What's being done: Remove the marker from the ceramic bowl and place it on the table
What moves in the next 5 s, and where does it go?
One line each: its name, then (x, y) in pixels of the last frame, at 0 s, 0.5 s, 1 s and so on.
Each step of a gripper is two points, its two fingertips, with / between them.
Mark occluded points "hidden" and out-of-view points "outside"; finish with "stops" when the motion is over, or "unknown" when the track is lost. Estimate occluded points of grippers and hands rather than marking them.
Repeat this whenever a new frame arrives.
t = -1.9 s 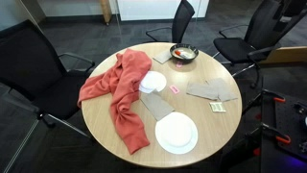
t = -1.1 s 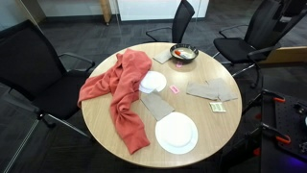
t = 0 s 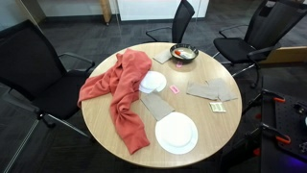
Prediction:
gripper: (265, 7)/(263, 15) outside/(237, 1) (219, 3)/(210, 10) (209, 12)/(199, 18) (208, 11)/(198, 18) (202, 19)/(192, 24) (197, 29)/(187, 34) (194, 37)/(184, 43) (193, 42)/(184, 48) (190, 45)/(181, 50) (189, 48)/(180, 52)

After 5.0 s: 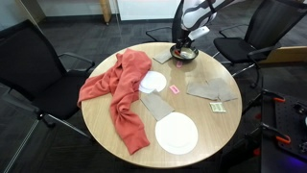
marker with red cap: (182, 55) (182, 55) (182, 55) (181, 55) (181, 45) (185, 39) (189, 47) (192, 56) (190, 64) (188, 68) (186, 72)
gripper: (189, 48)/(180, 52) (189, 50)/(180, 55) (187, 53)/(181, 56) (184, 53)/(182, 54) (182, 45)/(180, 46) (185, 37)/(183, 38) (189, 45)/(188, 48) (192, 56)/(192, 58) (190, 62)/(190, 65) (186, 68)/(186, 71) (185, 71)/(185, 74)

